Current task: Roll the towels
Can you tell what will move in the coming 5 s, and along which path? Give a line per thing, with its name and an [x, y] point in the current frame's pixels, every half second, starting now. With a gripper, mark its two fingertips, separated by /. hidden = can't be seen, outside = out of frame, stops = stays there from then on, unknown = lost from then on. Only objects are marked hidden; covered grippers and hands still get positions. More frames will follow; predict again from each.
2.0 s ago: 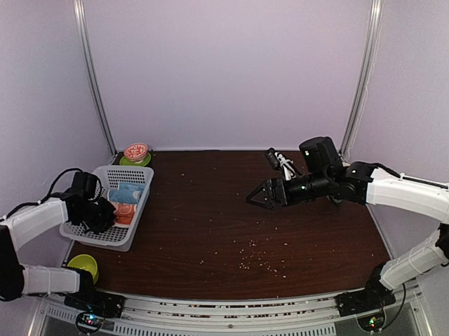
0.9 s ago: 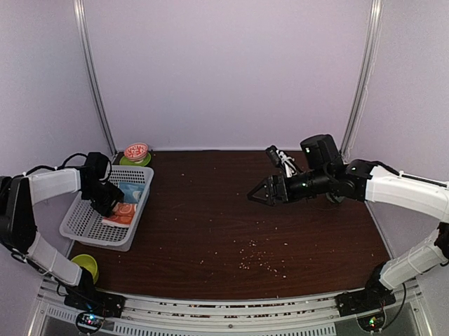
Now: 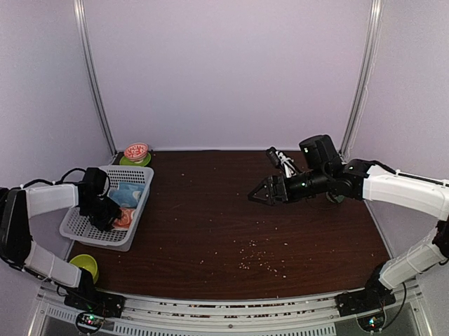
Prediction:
orange patterned rolled towel: [118, 217] [118, 216] [120, 214] [120, 212] stops
robot's left gripper: [114, 227]/[120, 218] [116, 229]/[123, 217] [122, 218]/[123, 217] [124, 215]/[125, 212] [118, 224]/[126, 208] [112, 233]/[122, 215] [113, 204]/[116, 199] [114, 212]/[114, 211] [112, 202]/[114, 198] [129, 208]/[131, 205] [135, 214]/[138, 210]
robot's right gripper: [249, 197]/[265, 196] [249, 197]/[265, 196] [249, 197]/[265, 196] [250, 199]/[266, 198] [250, 198]/[267, 198] [250, 198]/[267, 197] [251, 198]/[267, 197] [251, 198]/[268, 197] [252, 199]/[269, 198] [254, 195]/[271, 194] [257, 193]/[274, 193]

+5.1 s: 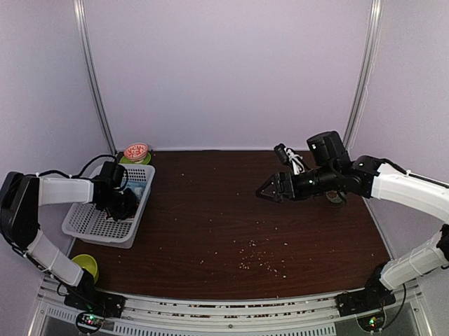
robot's left gripper: [134, 213]/[139, 209] [126, 181]/[132, 177] [134, 190]/[136, 189] [122, 191]/[124, 189] [125, 192]/[126, 191] [129, 189]/[130, 188] [133, 186]/[134, 185] [120, 163]/[123, 160] [109, 208]/[114, 202] [100, 193]/[112, 184] [71, 174]/[97, 166]
robot's right gripper: [257, 193]/[274, 193] [258, 193]/[275, 193] [259, 192]/[277, 191] [260, 191]/[277, 191] [260, 191]/[278, 191] [260, 192]/[278, 192] [260, 193]/[278, 193] [260, 192]/[278, 193] [258, 188]/[276, 190] [278, 179]/[300, 181] [315, 174]/[338, 185]

